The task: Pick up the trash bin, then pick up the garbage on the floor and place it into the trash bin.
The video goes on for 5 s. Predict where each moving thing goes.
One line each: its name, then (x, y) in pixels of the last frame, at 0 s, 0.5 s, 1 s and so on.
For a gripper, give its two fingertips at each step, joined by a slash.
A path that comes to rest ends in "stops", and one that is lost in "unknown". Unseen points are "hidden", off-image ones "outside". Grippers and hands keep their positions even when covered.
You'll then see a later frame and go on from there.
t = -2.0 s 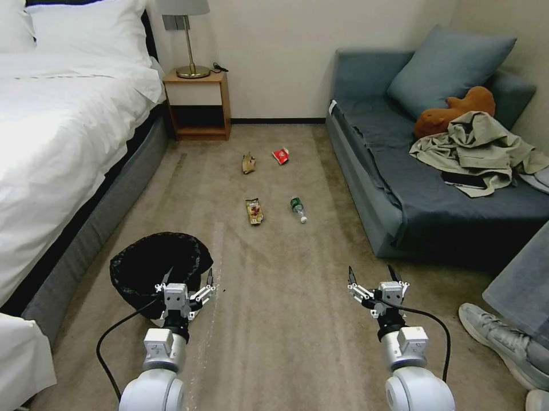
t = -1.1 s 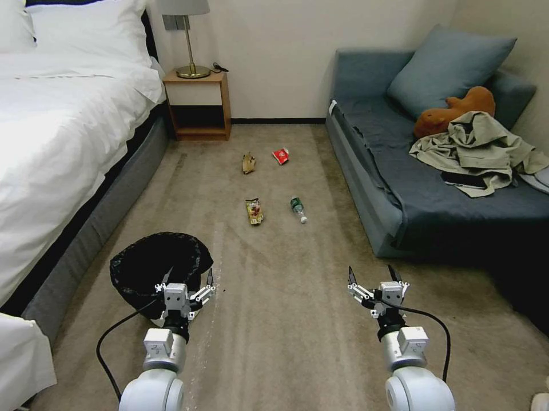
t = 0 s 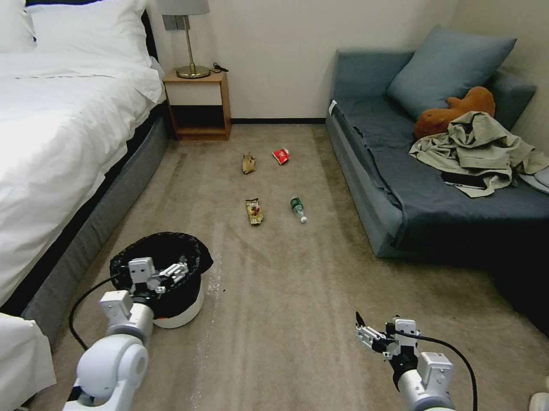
trash bin with black liner: (162, 278) (162, 278) (162, 278) (162, 278) (166, 280) (158, 277) (153, 264) (150, 248) (157, 251) (158, 256) (155, 259)
robot's left gripper: (145, 258)/(183, 254) (86, 264)/(127, 254) (86, 272)/(124, 262) (111, 276)/(145, 267) (118, 280)/(142, 274) (118, 271)/(123, 270) (106, 240)/(108, 240) (104, 229)/(107, 229) (116, 233)/(118, 233) (116, 235)/(118, 235) (117, 241)/(119, 241)
robot's right gripper: (398, 320)/(358, 316) (398, 320)/(358, 317) (399, 319)/(360, 315) (399, 319)/(360, 315) (396, 322)/(358, 316) (393, 321)/(355, 316) (391, 314)/(353, 309) (379, 309)/(343, 307) (374, 310)/(339, 309) stops

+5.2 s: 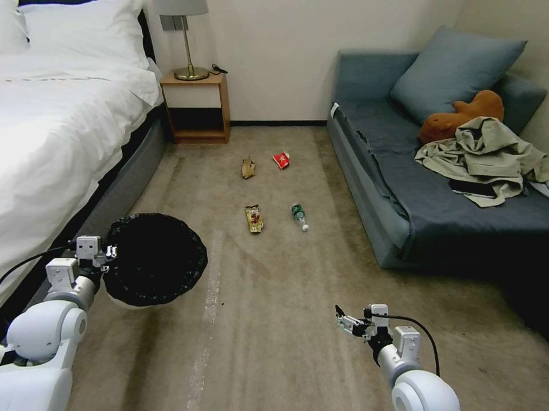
trash bin with black liner: (154, 260) (155, 259) (154, 259) (154, 260) (151, 262) (149, 262) (148, 261) (147, 262) (145, 267) (147, 270) (147, 271)
plastic bottle with green label: (299, 217) (301, 225) (303, 235) (305, 249) (307, 265) (309, 281) (311, 298) (312, 319) (313, 328) stops
yellow snack wrapper: (254, 219) (254, 228) (254, 238) (253, 253) (252, 269) (251, 285) (250, 302) (247, 322) (246, 332) stops
crushed red paper cup: (281, 160) (282, 165) (283, 171) (284, 179) (284, 188) (285, 196) (285, 204) (285, 213) (285, 218) stops
robot's left gripper: (113, 239)/(115, 239) (113, 237)/(115, 237) (113, 238)/(115, 238) (113, 240)/(115, 240) (110, 242)/(112, 242) (107, 243)/(109, 242) (105, 241)/(107, 241) (105, 243)/(107, 243) (102, 248)/(104, 248) (104, 253)/(106, 253) (103, 255)/(106, 255)
robot's right gripper: (371, 308)/(337, 308) (368, 309)/(335, 309) (367, 310)/(334, 311) (372, 305)/(339, 309) (374, 300)/(342, 306) (369, 302)/(337, 308) (366, 306)/(334, 313) (359, 306)/(328, 313) (349, 298)/(320, 308) (346, 293)/(320, 305) (333, 305)/(309, 318)

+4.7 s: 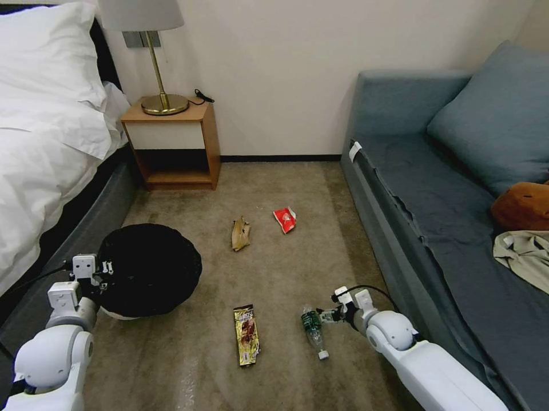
trash bin with black liner: (148, 271) (147, 271) (147, 271) (146, 271) (157, 275) (167, 278) (176, 280) (179, 279) (176, 277) (173, 275) (169, 273)
plastic bottle with green label: (314, 331) (314, 331) (314, 331) (317, 325) (297, 277) (278, 228) (196, 234) (190, 251) (183, 265) (177, 279) (173, 287)
robot's left gripper: (105, 253)/(107, 253) (103, 255)/(105, 254) (104, 254)/(106, 254) (103, 254)/(105, 254) (108, 256)/(110, 256) (125, 262)/(127, 262) (134, 264)/(136, 264) (139, 263)/(141, 263) (140, 264)/(142, 263) (134, 263)/(136, 262) (117, 256)/(120, 256)
robot's right gripper: (343, 299)/(318, 311) (329, 312)/(306, 325) (325, 322)/(305, 335) (316, 319)/(309, 324) (315, 281)/(310, 284) (276, 223)/(271, 227) (193, 229)/(187, 233) (186, 242)/(179, 246) (203, 253)/(179, 270) (198, 218)/(166, 237) (244, 192)/(214, 204)

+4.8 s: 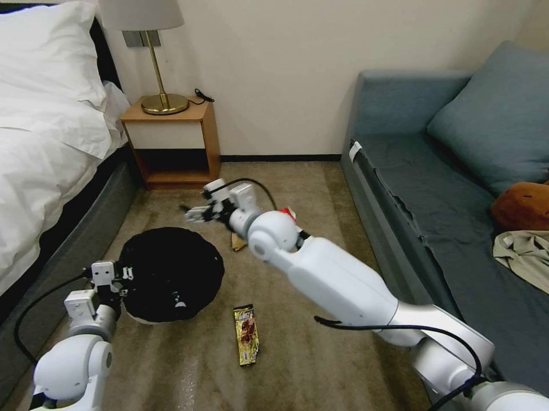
trash bin with black liner: (171, 274) (167, 271) (163, 267) stops
yellow snack wrapper: (246, 336) (246, 336) (246, 336) (246, 336) (246, 336) (245, 336) (245, 335) (245, 334) (239, 332) (233, 331) (244, 275)
robot's left gripper: (128, 259)/(130, 259) (115, 254)/(117, 254) (116, 252)/(118, 252) (114, 252)/(116, 251) (111, 252)/(114, 252) (117, 255)/(119, 254) stops
robot's right gripper: (214, 193)/(182, 208) (271, 225)/(245, 236) (271, 278)/(246, 293) (260, 314)/(236, 333) (259, 332)/(236, 353) (263, 341)/(240, 363) (261, 342)/(239, 364) (262, 339)/(239, 359) (254, 344)/(242, 356) (248, 347)/(247, 347) (257, 310)/(257, 310)

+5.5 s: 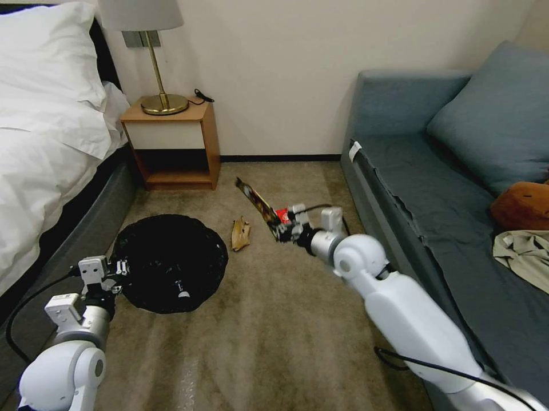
trash bin with black liner: (170, 263) (172, 262) (174, 262) (175, 260) (174, 261) (167, 271) (159, 280) (150, 283) (150, 283) (146, 283) (142, 284)
plastic bottle with green label: (178, 280) (180, 280) (183, 278) (183, 276) (182, 277) (177, 286) (170, 295) (162, 297) (162, 296) (159, 297) (155, 297)
yellow snack wrapper: (260, 206) (218, 226) (184, 247) (176, 266) (170, 278) (165, 287) (158, 296) (152, 299) (152, 299) (148, 300) (145, 300)
crushed red paper cup: (286, 220) (286, 220) (286, 220) (286, 220) (286, 220) (286, 220) (286, 220) (286, 220) (286, 221) (286, 228) (286, 236)
robot's left gripper: (124, 250)/(126, 249) (130, 251)/(132, 251) (128, 248)/(130, 248) (130, 247)/(132, 247) (125, 249)/(127, 249) (120, 253)/(122, 252) (110, 271)/(112, 270) (104, 274)/(106, 274) (104, 274)/(106, 274) (97, 276)/(99, 276) (94, 277)/(96, 277)
robot's right gripper: (269, 221)/(268, 221) (197, 241)/(196, 241) (205, 261)/(197, 265) (223, 242)/(196, 253) (291, 212)/(260, 214) (329, 242)/(301, 240) (323, 259)/(294, 257) (318, 259)/(290, 258) (314, 257)/(286, 257) (306, 256)/(279, 256) (306, 255)/(279, 256)

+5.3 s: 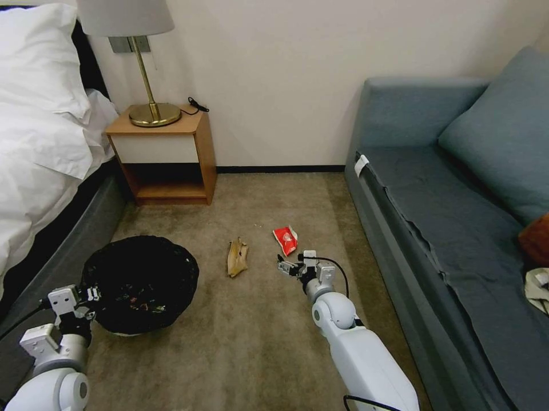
crushed red paper cup: (286, 240) (287, 254) (287, 272) (289, 291) (291, 307) (292, 313) (292, 313) (291, 313) (290, 313) (284, 297) (278, 282)
robot's right gripper: (306, 256)/(279, 257) (307, 257)/(280, 258) (307, 259)/(280, 260) (307, 261)/(280, 262) (306, 266)/(279, 267) (306, 287)/(280, 291) (308, 296)/(283, 302) (301, 302)/(282, 307) (294, 305)/(289, 306) (290, 300)/(290, 300) (270, 258)/(269, 258)

